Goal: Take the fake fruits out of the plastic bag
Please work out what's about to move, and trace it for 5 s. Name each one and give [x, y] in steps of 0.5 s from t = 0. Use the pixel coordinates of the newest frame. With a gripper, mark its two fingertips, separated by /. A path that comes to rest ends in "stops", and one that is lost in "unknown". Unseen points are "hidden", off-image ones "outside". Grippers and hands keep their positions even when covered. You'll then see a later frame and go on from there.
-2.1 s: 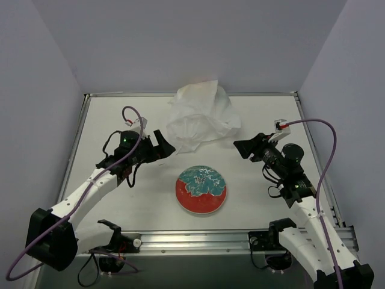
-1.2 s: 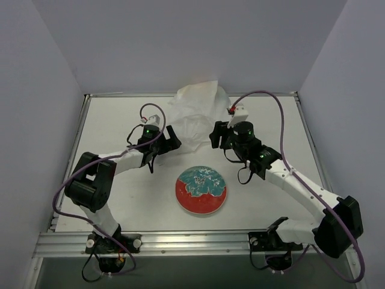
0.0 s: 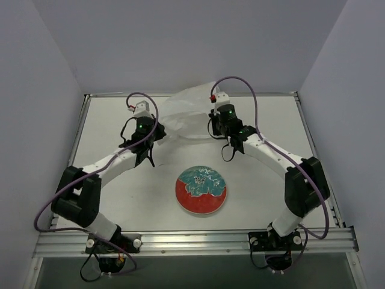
white plastic bag: [192, 114] [190, 125] [194, 132] [197, 132] [197, 135] [196, 136] [194, 139] [196, 144] [197, 148] stops
dark green avocado: hidden [205, 119] hidden hidden hidden hidden hidden [206, 150] [210, 152] [213, 153] [214, 151]
yellow-orange fruit: hidden [188, 114] [188, 112] [189, 110] [189, 110] [189, 110] hidden [186, 164] stops
robot's left gripper: [165, 126]/[165, 126] [161, 145]/[161, 145] [164, 152]/[164, 152] [161, 147]/[176, 146] [164, 141]/[183, 145] [164, 151]/[184, 155] [169, 143]/[169, 143] [165, 131]/[165, 131] [168, 126]/[168, 126] [168, 142]/[168, 142] [164, 149]/[164, 149]
robot's right gripper: [213, 124]/[213, 124] [220, 121]/[220, 121] [226, 120]/[227, 120] [220, 122]/[237, 121] [217, 142]/[235, 140] [216, 156]/[217, 156] [223, 137]/[223, 137] [233, 104]/[233, 104] [237, 102]/[237, 102] [231, 131]/[232, 131] [214, 120]/[226, 118]

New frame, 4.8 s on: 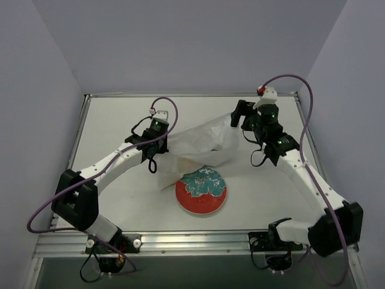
white plastic bag: [197, 149] [194, 151] [191, 155] [200, 147] [199, 134] [196, 145] [198, 147] [201, 146] [204, 147] [204, 146] [204, 143]
dark green avocado: [214, 151] hidden hidden hidden [208, 135] [205, 144] [206, 145] [206, 145] hidden hidden [208, 148]
yellow-orange fruit: [188, 165] hidden hidden hidden hidden hidden hidden hidden hidden hidden [195, 151]
robot's left gripper: [164, 146]/[164, 146] [163, 154]/[163, 154] [161, 158]/[172, 158] [178, 164]/[184, 163] [172, 137]/[178, 135] [154, 150]/[173, 147] [168, 158]/[169, 158] [176, 159]/[195, 161] [180, 151]/[191, 152] [183, 163]/[183, 163] [181, 171]/[181, 171]
robot's right gripper: [231, 114]/[248, 116] [195, 151]/[195, 150] [186, 168]/[186, 168] [203, 151]/[203, 151] [212, 135]/[213, 135] [201, 154]/[202, 154] [204, 146]/[205, 146] [205, 146]/[205, 145] [204, 148]/[205, 148] [191, 144]/[207, 142] [202, 132]/[207, 131]

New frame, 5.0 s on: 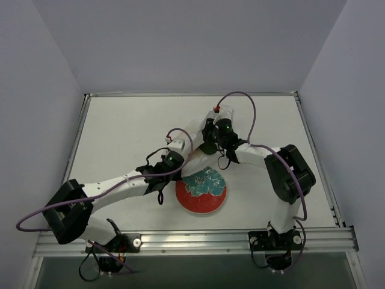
dark green avocado: [208, 148] hidden hidden [208, 143] hidden [210, 142] [208, 145] [203, 146] [197, 146] [194, 156] [194, 176]
robot's left gripper: [181, 171]/[181, 171] [184, 167]/[184, 167] [185, 156]/[185, 156] [187, 163]/[187, 163] [193, 169]/[193, 169] [194, 168]/[194, 168] [194, 167]/[194, 167] [190, 164]/[190, 164] [188, 162]/[188, 162] [185, 160]/[185, 160] [184, 161]/[184, 161]
robot's right gripper: [202, 131]/[206, 131] [187, 140]/[202, 136] [186, 158]/[192, 155] [206, 146]/[206, 146] [210, 145]/[219, 143] [206, 138]/[220, 131] [202, 146]/[213, 139] [201, 147]/[210, 142] [194, 145]/[203, 140] [194, 159]/[203, 153] [193, 194]/[203, 187]

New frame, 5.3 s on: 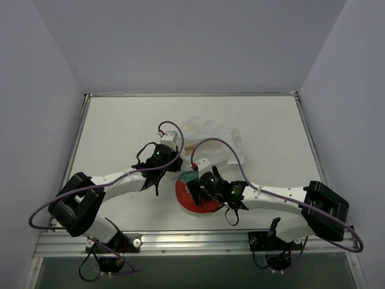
white plastic bag: [209, 144] [207, 144] [205, 144] [202, 143] [198, 141] [199, 141] [200, 143] stops
dark green avocado: [195, 188] [200, 189] [203, 189] [199, 187] [198, 187] [198, 187] [198, 187] [198, 187] hidden [211, 185] [211, 187]
yellow-orange fruit: [190, 146] [188, 146] [187, 146] hidden [182, 141] [183, 145] [183, 150] [181, 174] [183, 194] [189, 197] [192, 198]
robot's left gripper: [184, 161]/[184, 161] [183, 160]/[183, 160] [179, 157]/[179, 157] [179, 158]/[179, 158] [178, 160]/[178, 160] [177, 157]/[177, 157] stops
robot's right gripper: [193, 195]/[206, 186] [187, 163]/[189, 162] [194, 149]/[196, 148] [180, 139]/[198, 136] [180, 137]/[191, 135] [182, 142]/[191, 139] [183, 159]/[192, 155] [181, 187]/[189, 181] [181, 201]/[190, 194] [187, 204]/[201, 195] [185, 186]/[193, 181]

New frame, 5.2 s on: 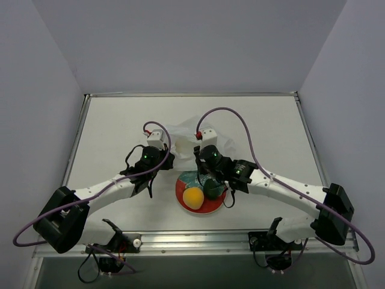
white plastic bag: [200, 144] [200, 143] [200, 138] [200, 136] [201, 136] [203, 140] [204, 141] [204, 139] [203, 137] [201, 136] [200, 134]
light green starfruit: hidden hidden [199, 132] [199, 132] [199, 132] [195, 138] [195, 143] [193, 143] [193, 144] [192, 144] [189, 143]
robot's left gripper: [175, 156]/[175, 156] [177, 156]/[177, 156] [178, 161]/[178, 161] [181, 164]/[181, 164] [181, 162]/[181, 162] [181, 160]/[181, 160] stops
robot's right gripper: [195, 162]/[197, 161] [201, 146]/[205, 144] [193, 137]/[207, 128] [194, 136]/[206, 128] [190, 134]/[200, 128] [192, 137]/[197, 135] [196, 140]/[202, 139] [190, 144]/[197, 139] [188, 146]/[198, 137] [186, 149]/[199, 138] [188, 143]/[191, 140]

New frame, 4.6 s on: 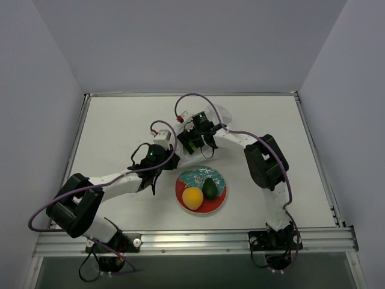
white plastic bag: [201, 135] [200, 134] [200, 135] [199, 136] [198, 136] [198, 136] [200, 138] [201, 139] [200, 140] [200, 141] [199, 143]
light green starfruit: [191, 144] [188, 143] [188, 142] [185, 141] [184, 140] [184, 137] [184, 142] [194, 159] [198, 172] [199, 176] [199, 176]
robot's left gripper: [181, 158]/[181, 158] [180, 159]/[180, 159] [180, 158]/[180, 158] [178, 155]/[178, 155] [177, 155]/[177, 155] [177, 155]/[177, 155] [178, 155]/[178, 155] [177, 154]/[177, 154] [175, 154]/[175, 154] [174, 153]/[174, 153] [171, 157]/[171, 157]
robot's right gripper: [186, 149]/[199, 138] [188, 143]/[191, 140] [189, 139]/[193, 136] [183, 143]/[194, 138] [174, 142]/[189, 137] [178, 136]/[185, 134] [181, 148]/[188, 146] [191, 167]/[197, 163] [199, 183]/[205, 180] [194, 182]/[208, 175] [193, 161]/[195, 160]

